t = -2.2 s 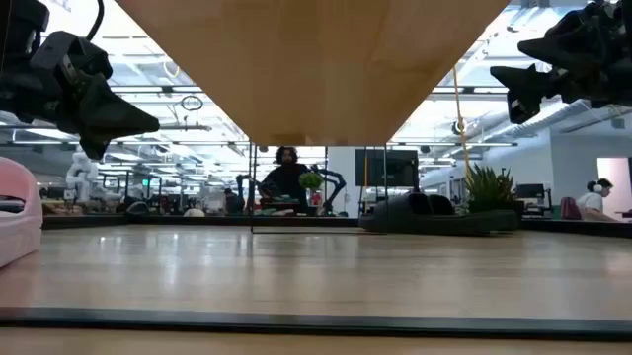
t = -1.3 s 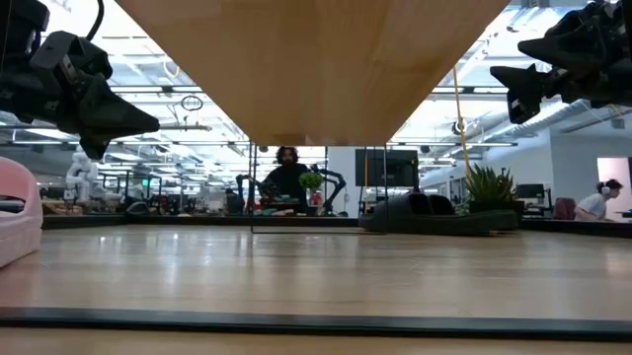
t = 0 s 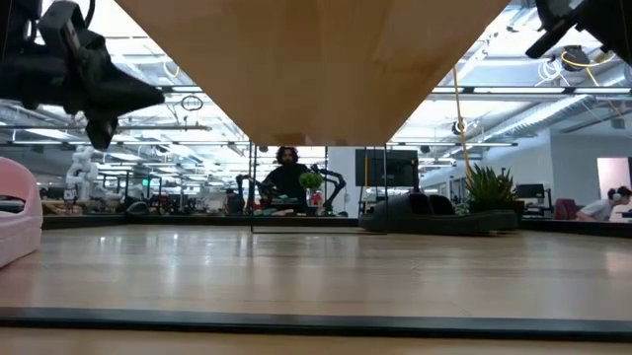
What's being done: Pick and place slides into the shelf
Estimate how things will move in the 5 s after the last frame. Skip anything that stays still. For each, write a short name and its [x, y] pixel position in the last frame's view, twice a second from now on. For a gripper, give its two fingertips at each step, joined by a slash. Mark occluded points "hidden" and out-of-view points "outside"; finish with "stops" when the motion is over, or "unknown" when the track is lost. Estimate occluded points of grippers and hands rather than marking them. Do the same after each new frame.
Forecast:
robot's left gripper: [164, 95]/[164, 91] [162, 48]/[161, 43] outside [147, 6]/[145, 1] [150, 18]/[149, 13] [153, 24]/[152, 19] [154, 24]/[153, 19] [154, 30]/[153, 25] stops
robot's right gripper: outside/[495, 0] outside/[487, 20] outside [429, 113]/[425, 109] [444, 152]/[439, 143] [436, 170]/[427, 162] [433, 179]/[425, 169] [431, 194]/[424, 183] [421, 203]/[414, 190] [416, 199]/[413, 190] [415, 199]/[412, 192]

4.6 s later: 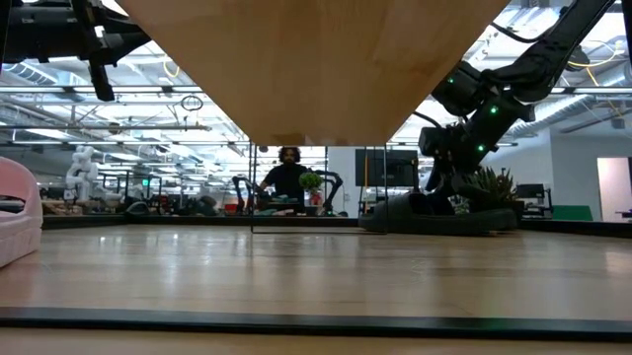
robot's left gripper: [156, 33]/[155, 29] [156, 34]/[155, 29] [156, 34]/[155, 29] [156, 34]/[155, 29] [157, 36]/[156, 32] [160, 45]/[160, 40] [162, 50]/[162, 46] stops
robot's right gripper: [416, 199]/[412, 191] [415, 198]/[413, 193] [417, 185]/[417, 185] [401, 127]/[401, 127] [364, 51]/[364, 51] [329, 39]/[329, 39] [305, 43]/[305, 43] [305, 57]/[305, 57] [300, 68]/[300, 68] [302, 75]/[302, 75] [305, 88]/[305, 88]

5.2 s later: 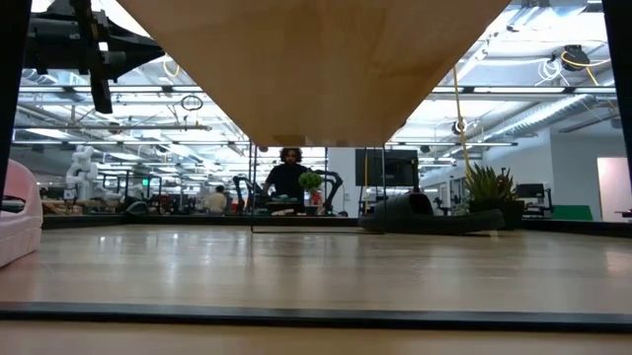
robot's right gripper: [304, 87]/[304, 87] [305, 88]/[305, 88] [306, 89]/[304, 88] [308, 93]/[301, 83] [310, 96]/[304, 85] [315, 100]/[307, 89] [313, 95]/[307, 84] [316, 94]/[309, 83] [327, 61]/[321, 49] [411, 48]/[410, 40] [428, 130]/[423, 126]

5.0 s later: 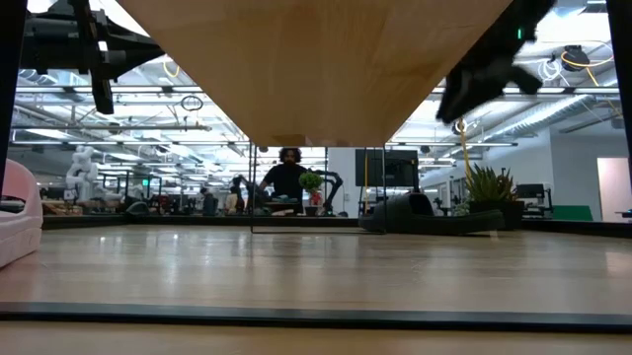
black slide sandal: [429, 217] [429, 217] [426, 216] [424, 216] [418, 214] [417, 213] [422, 210] [424, 181] [415, 120] hidden hidden
robot's right gripper: [428, 130]/[423, 126] [419, 168]/[413, 164] [405, 196]/[400, 190] [399, 202]/[394, 196] [397, 196]/[396, 196] [397, 196]/[397, 196] [400, 189]/[400, 189] [404, 162]/[403, 162] [403, 113]/[403, 113] [376, 27]/[376, 27] outside

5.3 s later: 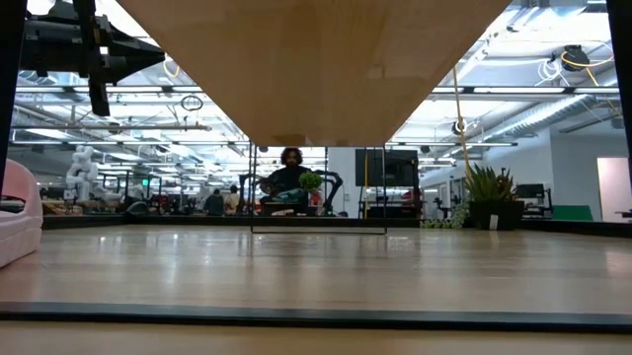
robot's right gripper: outside outside [297, 9]/[297, 9] [292, 31]/[292, 31] [294, 39]/[294, 39] [296, 62]/[296, 62] [297, 72]/[297, 72] [297, 73]/[297, 73] [295, 70]/[295, 70] [298, 73]/[298, 73] [299, 75]/[299, 75]

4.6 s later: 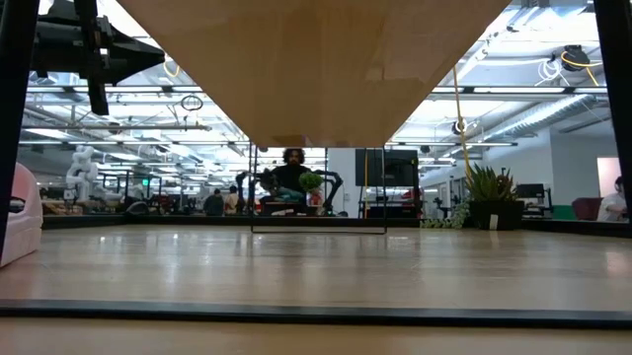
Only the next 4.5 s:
robot's left gripper: [162, 58]/[162, 54] [162, 58]/[162, 54] [162, 58]/[162, 54] [162, 58]/[162, 55] [162, 59]/[162, 56] [162, 59]/[162, 56] [162, 59]/[162, 56] [152, 1]/outside outside outside
robot's right gripper: [298, 73]/[298, 73] [299, 76]/[299, 76] [299, 77]/[299, 77] [300, 77]/[299, 75] [303, 79]/[298, 73] [306, 80]/[296, 69] [308, 73]/[299, 61] [327, 42]/[320, 30] outside outside

